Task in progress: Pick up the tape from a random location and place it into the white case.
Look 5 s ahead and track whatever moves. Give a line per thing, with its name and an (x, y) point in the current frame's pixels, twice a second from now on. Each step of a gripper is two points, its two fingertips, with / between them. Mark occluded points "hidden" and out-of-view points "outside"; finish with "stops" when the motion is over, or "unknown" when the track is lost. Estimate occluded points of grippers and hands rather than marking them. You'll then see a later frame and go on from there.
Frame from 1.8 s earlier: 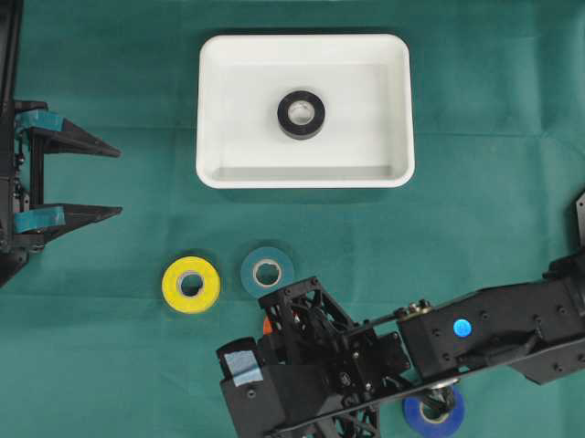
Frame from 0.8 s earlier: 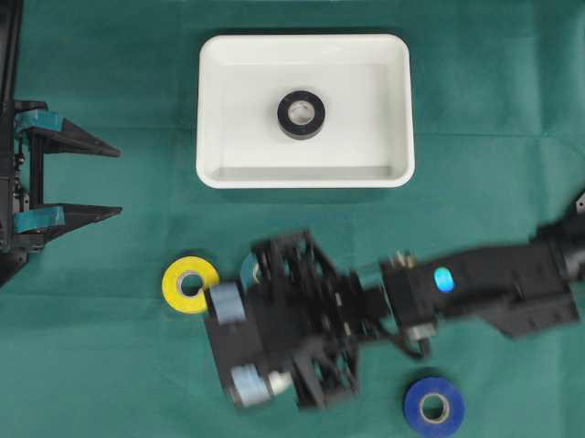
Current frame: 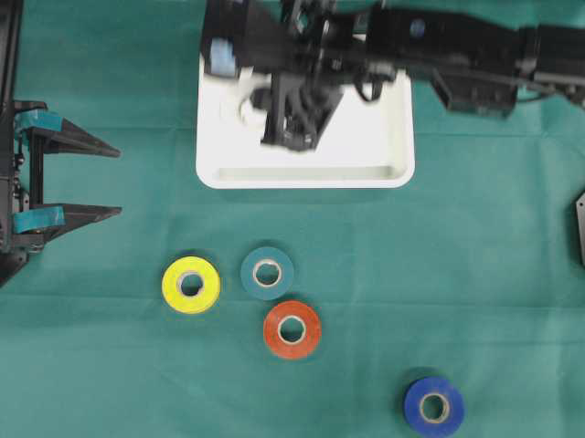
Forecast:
white tape roll: (251, 109) (305, 85) (354, 65) (374, 61) (374, 61) (373, 64) (368, 83) (360, 107) stops
robot's right gripper: (250, 95)/(257, 70) (282, 56)/(291, 32) (357, 52)/(368, 30) (370, 49)/(380, 26) (370, 49)/(381, 27) (370, 49)/(381, 26) (362, 70)/(371, 49) (354, 100)/(363, 81) (356, 101)/(365, 83) (355, 101)/(364, 82) (351, 109)/(369, 71)

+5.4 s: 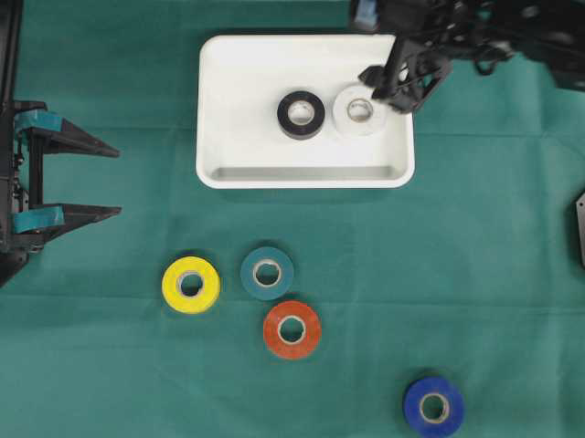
robot's left gripper: (118, 152)/(118, 214) (118, 152)/(118, 214) (118, 152)/(118, 214) (118, 152)/(118, 214) (117, 152)/(118, 214) (117, 153)/(118, 215) (119, 181)/(112, 244) (119, 210)/(103, 274) (150, 214)/(135, 278) (192, 222)/(179, 286) (192, 223)/(180, 285)
robot's right gripper: (352, 79)/(377, 27) (355, 73)/(380, 17) (326, 198)/(330, 132) (410, 205)/(411, 133) (468, 227)/(464, 161) (470, 238)/(467, 176) stops

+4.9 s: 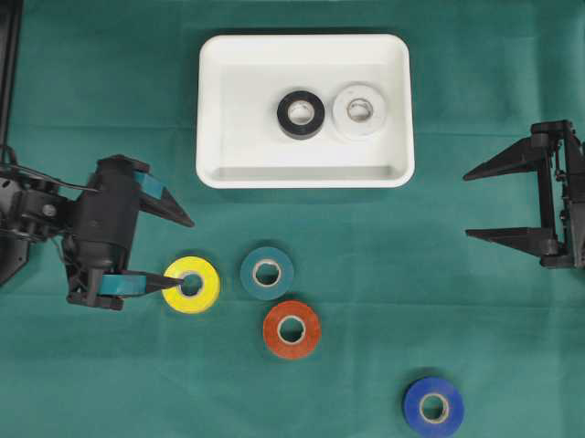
yellow tape roll: (191, 285) (191, 285) (191, 285) (191, 285) (191, 285) (191, 284) (192, 283) (192, 282) (188, 280) (177, 273) (157, 267)
robot's left gripper: (192, 222)/(180, 285) (188, 223)/(176, 285) (187, 223)/(175, 284) (190, 224)/(179, 285) (196, 234)/(186, 290) (199, 236)/(190, 290) (198, 237)/(190, 289) (195, 256)/(193, 268) (191, 254)/(189, 267) (182, 244)/(181, 258) (163, 231)/(161, 247)

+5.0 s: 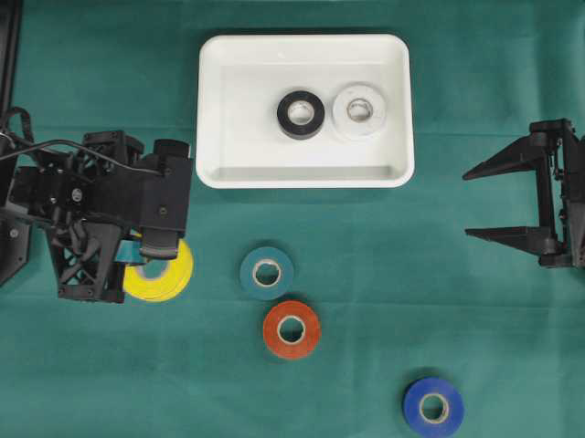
yellow tape roll: (157, 267) (155, 266) (155, 244) (156, 217) (156, 190) (143, 138) (153, 108) (216, 89) (241, 79) (239, 82) (238, 88)
robot's left gripper: (163, 231)/(161, 247) (159, 230)/(157, 246) (161, 230)/(159, 246) (162, 229)/(160, 245) (156, 161)/(158, 175) (125, 96)/(131, 108) (140, 84)/(147, 96) (216, 58)/(221, 70) (233, 49)/(239, 62) (232, 51)/(237, 64) (229, 56)/(235, 69)

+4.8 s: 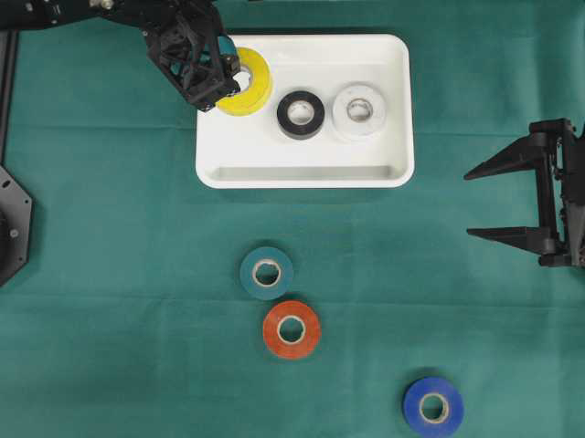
yellow tape roll: (239, 82) (236, 98) (240, 106) (244, 114) stops
robot's left gripper: (232, 52)/(237, 65) (228, 73)/(233, 84) (235, 92)/(240, 103) (239, 93)/(244, 103) (233, 75)/(254, 119) (237, 59)/(258, 104) (229, 31)/(249, 84) (236, 98)/(245, 156) (230, 141)/(230, 202) (199, 138)/(198, 203) (146, 130)/(144, 201)
robot's right gripper: (470, 235)/(468, 173) (470, 235)/(468, 173) (470, 235)/(468, 173) (470, 235)/(467, 173) (470, 235)/(467, 173) (470, 235)/(467, 173) (468, 232)/(466, 169) (467, 231)/(464, 167) (466, 230)/(463, 166) (478, 221)/(475, 153) (495, 214)/(493, 144)

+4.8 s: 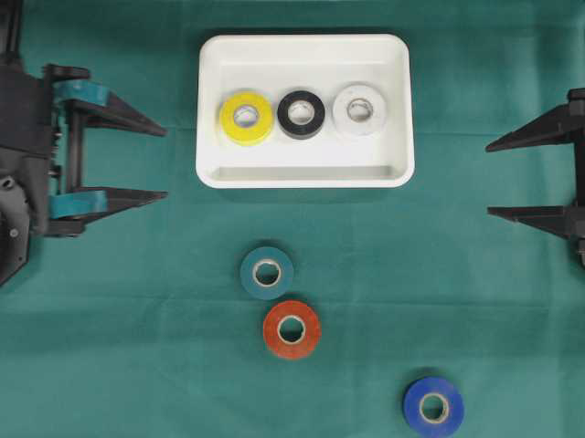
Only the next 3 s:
robot's left gripper: (166, 130)/(165, 199) (125, 138)/(122, 207) (115, 145)/(112, 212) (116, 150)/(112, 218) (115, 152)/(110, 220) (112, 155)/(106, 222) (113, 157)/(106, 225)
robot's right gripper: (492, 215)/(490, 145) (504, 209)/(502, 143) stops

